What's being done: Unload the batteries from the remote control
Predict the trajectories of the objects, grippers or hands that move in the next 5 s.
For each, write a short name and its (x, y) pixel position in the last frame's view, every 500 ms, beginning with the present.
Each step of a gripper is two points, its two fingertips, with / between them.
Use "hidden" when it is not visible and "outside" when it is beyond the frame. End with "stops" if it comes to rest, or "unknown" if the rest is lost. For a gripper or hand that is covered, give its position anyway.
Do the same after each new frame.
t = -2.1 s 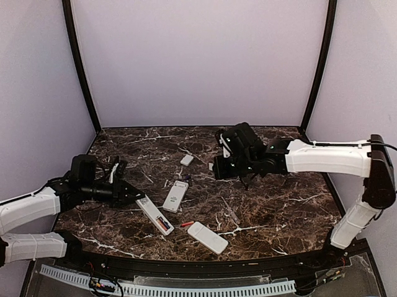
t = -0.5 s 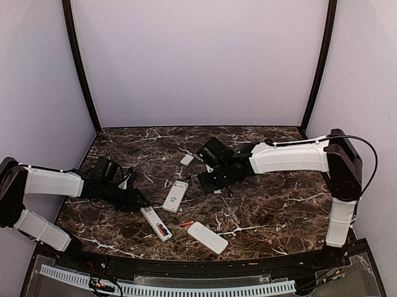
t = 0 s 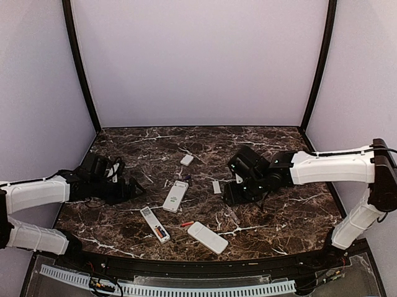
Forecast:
clear-handled screwdriver: (231, 210) (231, 210) (231, 210) (231, 210) (228, 203) (212, 189) (200, 185) (197, 190) (193, 195) (191, 186) (189, 174)
robot's left gripper: (128, 198)/(145, 192) (130, 177)/(145, 171) (129, 185)/(144, 178) (127, 181)/(142, 174) (133, 181)/(144, 174) (164, 183)/(170, 176) (178, 181)/(184, 173) (184, 182)/(187, 179) (186, 181)/(186, 180) (178, 165)/(179, 164) (182, 158)/(181, 157)
robot's right gripper: (224, 201)/(239, 198) (227, 220)/(238, 218) (234, 218)/(244, 215) (234, 219)/(239, 218) (234, 216)/(237, 215) (218, 195)/(220, 194) (201, 206)/(203, 205) (197, 205)/(199, 203) (196, 207)/(200, 204) (199, 189)/(215, 186) (191, 175)/(199, 175)

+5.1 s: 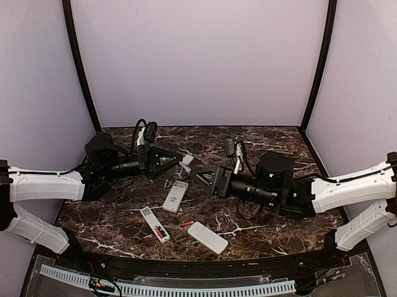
clear-handled screwdriver: (188, 170) (188, 170) (187, 170) (199, 164) (207, 168) (209, 172) (210, 175) (209, 177) (208, 178) (210, 180) (214, 183)
purple battery: (162, 231) (162, 231) (162, 231) (162, 231) (162, 231) (162, 231) (166, 226) (164, 218) (161, 214) (159, 215) (163, 214)
orange battery: (159, 232) (159, 232) (159, 232) (159, 232) (159, 232) (159, 232) (164, 228) (165, 220) (163, 216) (161, 216) (165, 216)
robot's left gripper: (182, 158)/(181, 157) (181, 157)/(181, 156) (180, 156)/(180, 155) (172, 165)/(178, 157) (162, 192)/(177, 187) (163, 203)/(180, 201) (155, 210)/(173, 211) (148, 218)/(166, 218) (147, 224)/(164, 225) (145, 232)/(159, 236) (148, 233)/(156, 237)
robot's right gripper: (191, 174)/(197, 174) (188, 174)/(192, 174) (188, 173)/(190, 173) (200, 172)/(202, 172) (211, 174)/(213, 175) (212, 177)/(214, 177) (212, 179)/(215, 179) (212, 182)/(214, 182) (211, 183)/(213, 184) (211, 184)/(213, 184) (221, 184)/(224, 184)

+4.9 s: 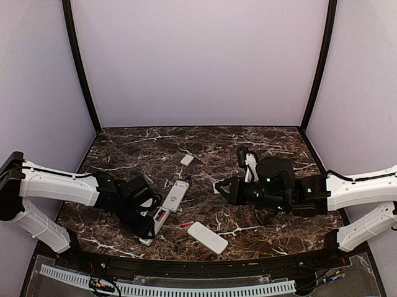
slim white remote control: (154, 226) (164, 223) (174, 220) (183, 217) stops
clear-handled screwdriver: (214, 181) (214, 190) (214, 198) (215, 206) (214, 208) (214, 210) stops
purple battery: (160, 215) (171, 213) (182, 212) (193, 210) stops
orange battery: (163, 216) (173, 215) (183, 213) (194, 212) stops
robot's left gripper: (146, 234)/(154, 237) (166, 223)/(172, 229) (172, 219)/(177, 226) stops
robot's right gripper: (216, 186)/(219, 186) (230, 194)/(233, 193) (230, 201)/(233, 200) (218, 209)/(221, 207) (214, 211)/(216, 209) (213, 211)/(216, 209) (212, 210)/(214, 208) (211, 210)/(213, 207) (212, 211)/(214, 209) stops

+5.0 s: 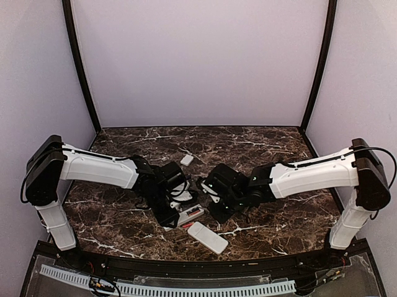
purple battery: (193, 211) (193, 211) (185, 223) stops
robot's right gripper: (211, 214)/(213, 212) (210, 214)/(212, 213) (200, 217)/(202, 216) (212, 215)/(215, 214) (218, 215)/(220, 213) (215, 214)/(217, 212) (214, 215)/(216, 213) (213, 216)/(216, 214) (212, 216)/(215, 214) (201, 216)/(203, 214) (207, 212)/(209, 211)

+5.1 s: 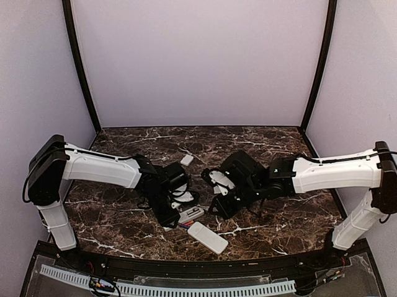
wide white remote control: (208, 238) (208, 238) (208, 238) (208, 238) (208, 238) (209, 238) (211, 234) (207, 230) (208, 230) (210, 230) (212, 230)
clear-handled screwdriver: (213, 210) (232, 209) (233, 214) (233, 216) hidden hidden hidden hidden hidden hidden hidden
squarish white battery cover: (196, 229) (196, 229) (196, 229) (196, 229) (196, 229) (197, 229) (200, 225) (195, 220) (196, 219) (194, 215) (166, 202)
robot's left gripper: (170, 218)/(174, 226) (169, 217)/(173, 224) (159, 203)/(172, 215) (171, 183)/(185, 189) (171, 190)/(186, 191) (173, 192)/(187, 192) (178, 198)/(191, 198) (191, 214)/(203, 215) (192, 215)/(198, 215) (195, 213)/(197, 213) (168, 197)/(170, 197)
robot's right gripper: (210, 211)/(212, 210) (232, 209)/(234, 208) (234, 212)/(237, 212) (229, 216)/(244, 213) (208, 234)/(225, 221) (204, 244)/(217, 233) (209, 243)/(218, 233) (204, 237)/(214, 226) (206, 236)/(216, 226) (209, 238)/(219, 227) (210, 237)/(220, 227)

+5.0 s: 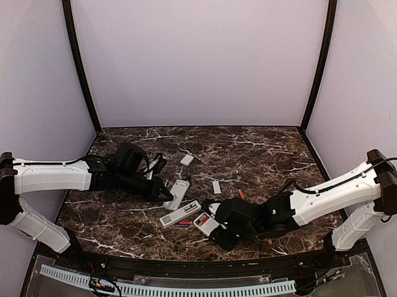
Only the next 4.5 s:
wide white remote control: (212, 230) (212, 231) (210, 242) stops
clear-handled screwdriver: hidden hidden hidden hidden (233, 216) (233, 213) (218, 204) (198, 201) (193, 202) (192, 206)
squarish white battery cover: (167, 202) (148, 209) (148, 217) stops
robot's left gripper: (171, 199)/(172, 198) (142, 199)/(153, 199) (141, 194)/(156, 195) (145, 190)/(158, 192) (136, 169)/(149, 168) (139, 167)/(150, 166) (152, 162)/(160, 162) (173, 177)/(173, 180) (180, 190)/(177, 194) (179, 192)/(177, 194)
robot's right gripper: (210, 238)/(220, 227) (210, 238)/(220, 228) (210, 248)/(218, 237) (203, 243)/(218, 226) (233, 222)/(247, 214) (238, 221)/(244, 218) (232, 218)/(233, 217) (205, 210)/(206, 209) (197, 208)/(198, 207) (196, 212)/(196, 211)

